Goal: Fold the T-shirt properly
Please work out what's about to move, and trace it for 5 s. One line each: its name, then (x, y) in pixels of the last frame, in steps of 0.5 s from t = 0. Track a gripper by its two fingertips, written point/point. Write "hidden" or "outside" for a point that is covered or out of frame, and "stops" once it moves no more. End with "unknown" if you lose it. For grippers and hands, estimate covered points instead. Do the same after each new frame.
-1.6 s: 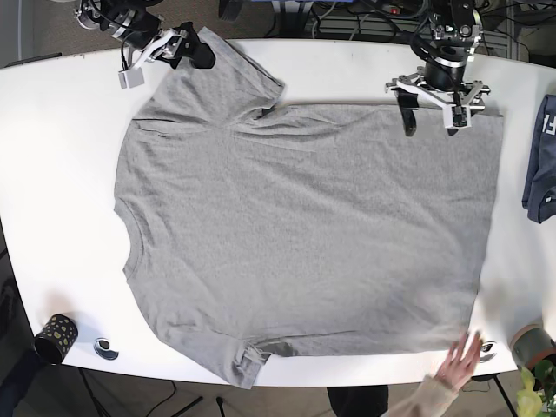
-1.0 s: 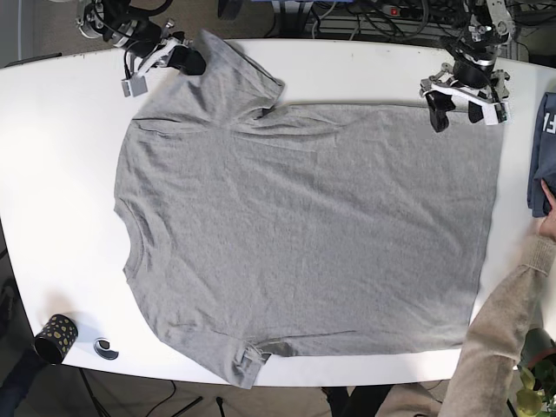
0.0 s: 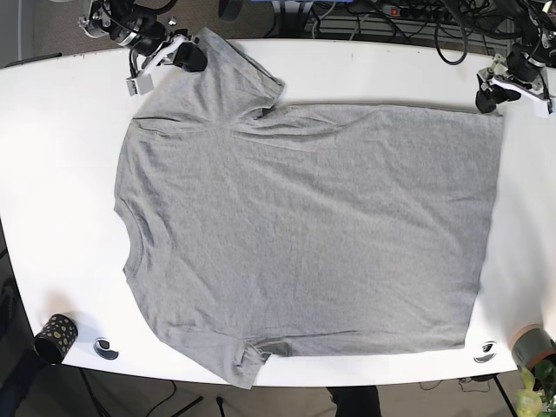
grey T-shirt: (297, 221) (297, 218) (297, 215) (296, 213) (296, 199) (297, 201) (298, 210) (301, 224) (302, 235) (300, 242) (299, 245)
robot's left gripper: (510, 95)/(486, 103) (503, 115)/(481, 124) (486, 122)/(484, 123) (486, 112)/(485, 112) (492, 84)/(491, 84) (483, 135)/(481, 135) (484, 153)/(483, 153) (492, 198)/(491, 198) (484, 221)/(483, 221) (479, 233)/(478, 233) (491, 239)/(477, 239)
robot's right gripper: (199, 69)/(198, 69) (198, 69)/(198, 69) (198, 69)/(198, 69) (190, 56)/(189, 56) (191, 45)/(190, 45) (182, 84)/(181, 84) (180, 134)/(179, 134) (174, 184)/(174, 184) (167, 223)/(167, 223) (173, 240)/(173, 240) (164, 254)/(154, 253)

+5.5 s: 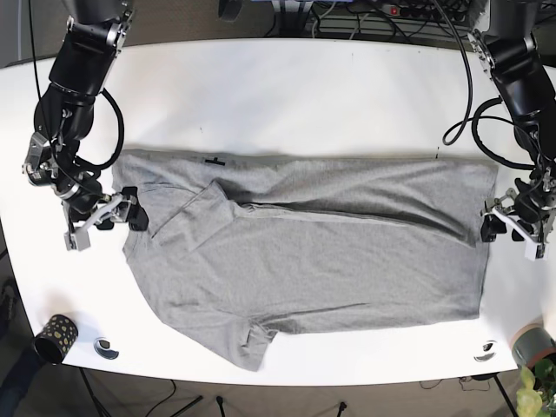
grey T-shirt: (298, 244) (298, 244) (298, 244) (298, 243) (297, 235) (297, 228) (302, 198) (308, 171) (310, 157) stops
robot's left gripper: (515, 238)/(488, 238) (503, 203)/(475, 196) (501, 187)/(472, 181) (499, 180)/(478, 175) (499, 183)/(480, 181) (489, 174)/(487, 173) (503, 137)/(501, 137) (516, 102)/(514, 101) (524, 98)/(500, 93) (513, 129)/(488, 122) (507, 181)/(481, 176)
robot's right gripper: (144, 225)/(114, 223) (120, 175)/(88, 173) (140, 169)/(109, 171) (137, 169)/(112, 170) (137, 168)/(113, 170) (127, 160)/(124, 160) (117, 122)/(114, 123) (121, 85)/(118, 86) (137, 73)/(110, 80) (129, 105)/(92, 112) (131, 149)/(95, 155)

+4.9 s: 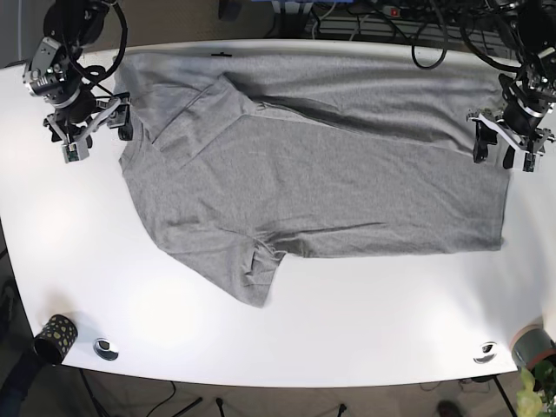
robot's left gripper: (507, 170)/(481, 164) (504, 207)/(478, 205) (503, 224)/(478, 223) (506, 228)/(482, 228) (506, 228)/(481, 228) (511, 229)/(487, 231) (517, 242)/(496, 250) (507, 240)/(486, 247) (497, 242)/(493, 244) (487, 259)/(486, 259) (490, 260)/(489, 260)
robot's right gripper: (126, 140)/(90, 146) (132, 187)/(97, 192) (146, 238)/(113, 241) (167, 242)/(136, 244) (186, 240)/(155, 243) (179, 240)/(162, 241) (174, 238)/(171, 238) (173, 238)/(171, 238) (174, 238)/(171, 238) (164, 251)/(161, 251) (150, 251)/(147, 252)

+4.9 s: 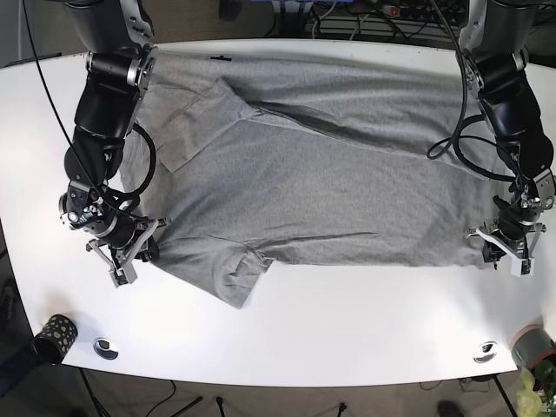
grey T-shirt: (307, 166) (304, 154) (301, 138) (299, 127) (296, 119) (295, 116) stops
robot's left gripper: (490, 261)/(489, 261) (503, 245)/(502, 245) (505, 220)/(503, 220) (500, 190)/(499, 189) (507, 162)/(506, 162) (514, 157)/(487, 152) (508, 174)/(479, 167) (493, 158)/(465, 153) stops
robot's right gripper: (153, 253)/(150, 254) (138, 236)/(135, 237) (126, 202)/(123, 203) (123, 164)/(119, 166) (124, 130)/(120, 131) (149, 123)/(111, 131) (155, 170)/(119, 178) (178, 196)/(145, 202) (210, 183)/(178, 193) (206, 187)/(203, 188) (181, 183)/(180, 184)

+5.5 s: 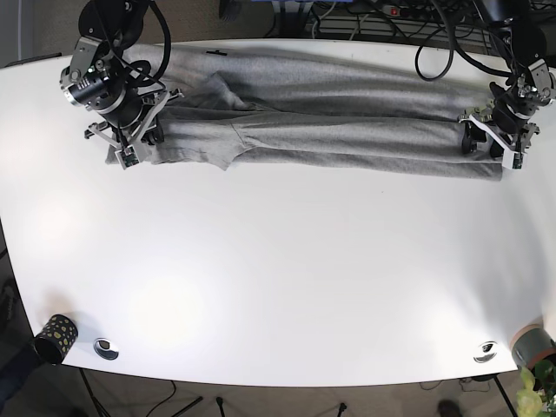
grey T-shirt: (300, 112) (300, 112) (300, 112) (300, 112) (293, 145) (289, 157) (289, 161) (289, 161) (289, 161) (280, 162) (262, 162)
robot's left gripper: (491, 155)/(467, 151) (491, 158)/(467, 154) (491, 158)/(467, 154) (491, 158)/(467, 154) (484, 174)/(460, 170) (492, 195)/(463, 190) (508, 181)/(482, 180) (497, 164)/(473, 166) (468, 172)/(456, 172) (460, 185)/(457, 184) (377, 178)/(373, 174)
robot's right gripper: (155, 140)/(154, 140) (157, 104)/(149, 106) (154, 111)/(129, 115) (199, 99)/(177, 105) (180, 144)/(160, 148) (171, 160)/(150, 164) (174, 161)/(152, 165) stops

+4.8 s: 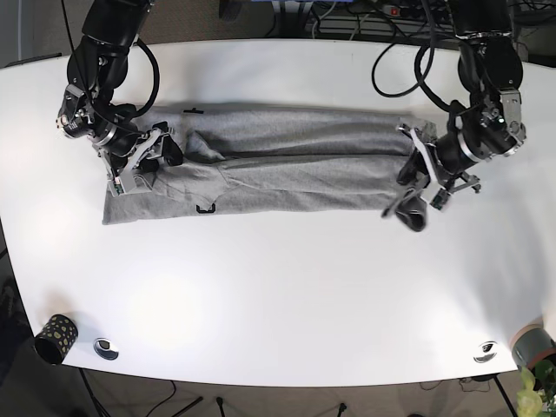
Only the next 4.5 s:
grey T-shirt: (266, 162) (257, 162) (249, 162) (249, 162) (248, 162) (248, 162) (248, 162) (248, 162) (249, 162) (236, 165)
robot's left gripper: (406, 186)/(402, 183) (349, 171)/(346, 168) (335, 187)/(331, 184) (321, 188)/(301, 169) (296, 192)/(274, 169) (377, 197)/(356, 186) (400, 174)/(389, 170) (398, 171)/(387, 166) (398, 170)/(387, 166) (389, 171)/(378, 167)
robot's right gripper: (174, 161)/(153, 165) (179, 162)/(157, 165) (179, 162)/(157, 165) (179, 162)/(158, 165) (179, 162)/(157, 166) (136, 188)/(113, 189) (98, 186)/(84, 178) (125, 175)/(112, 168) (152, 184)/(139, 177) (136, 181)/(134, 180)

